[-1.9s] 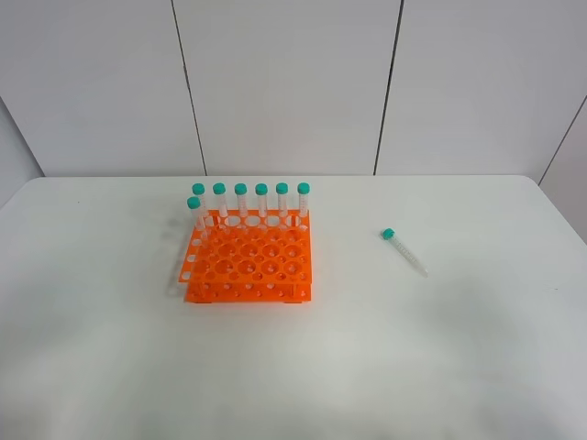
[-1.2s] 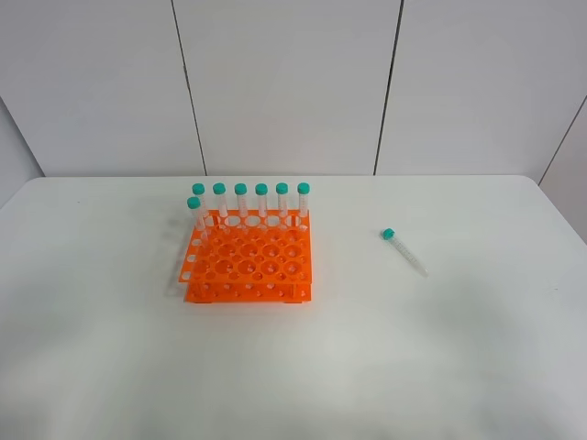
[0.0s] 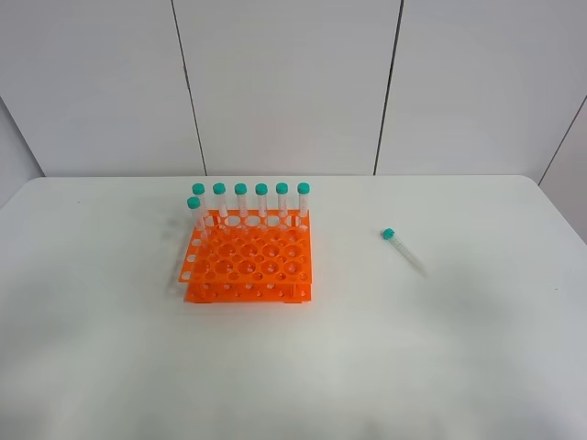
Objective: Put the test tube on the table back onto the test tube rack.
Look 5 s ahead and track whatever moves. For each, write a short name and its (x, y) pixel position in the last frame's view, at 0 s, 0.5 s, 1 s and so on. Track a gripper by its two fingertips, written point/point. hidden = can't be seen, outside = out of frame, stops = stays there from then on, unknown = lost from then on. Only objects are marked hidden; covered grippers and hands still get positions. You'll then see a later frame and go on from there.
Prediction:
right gripper: outside (556, 176)/(554, 161) (515, 189)/(516, 168) (458, 222)/(459, 198) (436, 243)/(432, 222) (431, 251)/(420, 230) (424, 259)/(409, 239) (418, 268)/(402, 249) (416, 272)/(400, 254) (416, 275)/(399, 259) (419, 273)/(404, 259)

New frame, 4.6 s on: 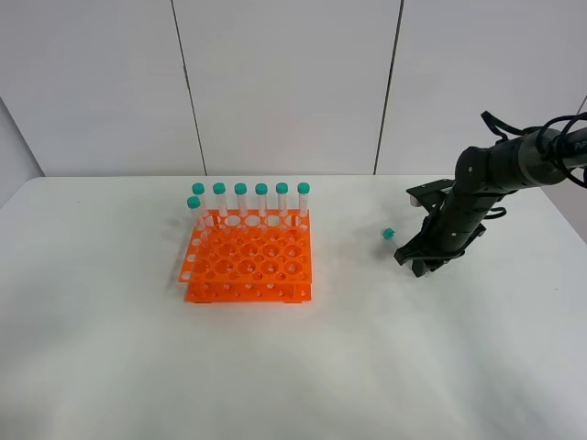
clear test tube with green cap: (405, 253) (406, 252) (396, 233) (394, 196) (391, 193) (377, 185) (337, 180) (273, 174) (208, 160) (165, 149) (92, 113)
right gripper: (418, 274)/(400, 259) (419, 272)/(406, 259) (407, 254)/(400, 241) (406, 221)/(399, 208) (403, 219)/(396, 205) (389, 211)/(384, 197) (349, 204)/(349, 192) (287, 197)/(293, 189) (224, 186)/(231, 180) (180, 181)/(187, 174) (106, 156)/(119, 147)

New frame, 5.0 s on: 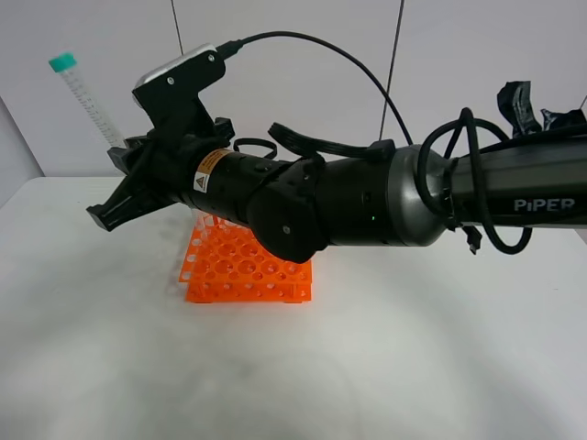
clear test tube with green cap: (96, 113) (37, 121) (77, 181) (108, 233) (127, 230) (144, 213) (151, 205) stops
left gripper: outside outside outside outside outside outside (4, 285)/(0, 280) (45, 237)/(39, 234) (103, 183)/(94, 182) (140, 160)/(129, 161) (149, 154)/(137, 157)
right gripper: (110, 155)/(123, 147) (57, 170)/(74, 157) (95, 226)/(110, 213) (131, 274)/(143, 256) (148, 272)/(160, 254) (161, 257)/(174, 241) (167, 251)/(180, 235) stops

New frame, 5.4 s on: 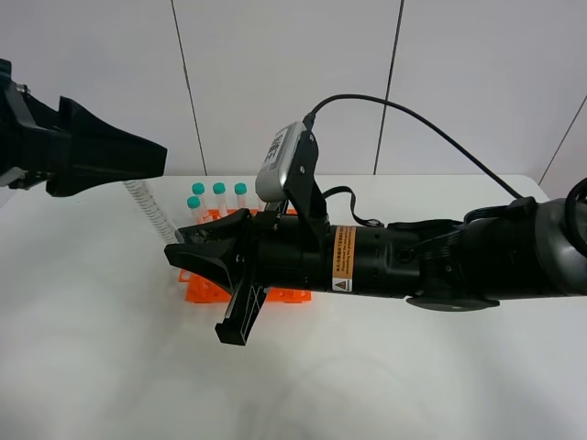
left gripper: (164, 162)/(149, 165) (152, 160)/(145, 161) (150, 158)/(146, 159) (154, 152)/(149, 153) (159, 146)/(154, 147) (164, 139)/(159, 141) stops
right gripper: (166, 251)/(179, 235) (166, 251)/(179, 235) (165, 251)/(178, 234) (164, 254)/(178, 235) (165, 263)/(180, 236) (168, 272)/(185, 238) (253, 253)/(269, 229) (337, 236)/(348, 213) (412, 221)/(418, 199) (456, 211)/(454, 192) (479, 191)/(478, 172)

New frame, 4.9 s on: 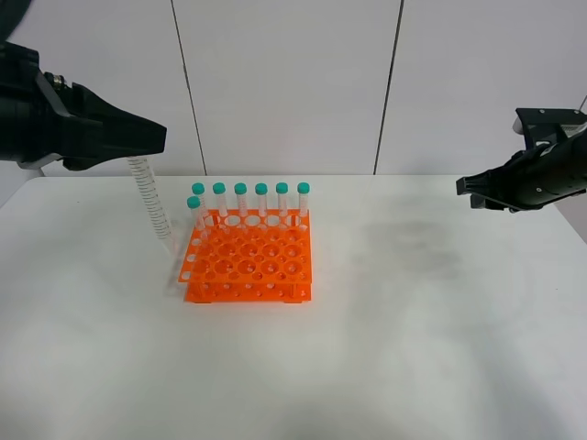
clear test tube with green cap: (151, 195) (151, 195) (151, 195) (151, 195) (151, 191) (150, 190) (150, 190) (150, 190) (150, 190) (150, 189) (148, 171)
left gripper: (164, 139)/(159, 141) (164, 139)/(159, 141) (164, 139)/(159, 141) (164, 139)/(159, 141) (163, 136)/(158, 138) (163, 135)/(158, 137) (163, 135)/(158, 137) (163, 135)/(158, 137) (163, 135)/(158, 137) (163, 134)/(157, 136) (158, 120)/(152, 120)
right gripper: (471, 203)/(470, 184) (502, 152)/(503, 133) (550, 127)/(552, 101) outside outside outside outside outside outside outside outside

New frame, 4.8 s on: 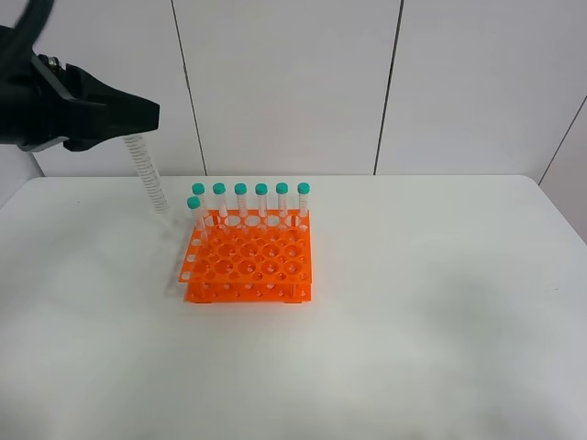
clear test tube with green cap: (147, 171) (154, 172) (176, 175) (198, 179) (217, 184) (220, 197) (222, 208) (223, 214) (226, 205) (218, 204) (220, 205)
left gripper: (158, 116)/(152, 118) (164, 126)/(157, 124) (189, 136)/(179, 132) (213, 145)/(201, 140) (234, 155)/(220, 149) (238, 171)/(225, 161) (242, 184)/(229, 171) (244, 190)/(231, 176) (247, 182)/(234, 167) (237, 181)/(224, 168) (240, 182)/(227, 169)

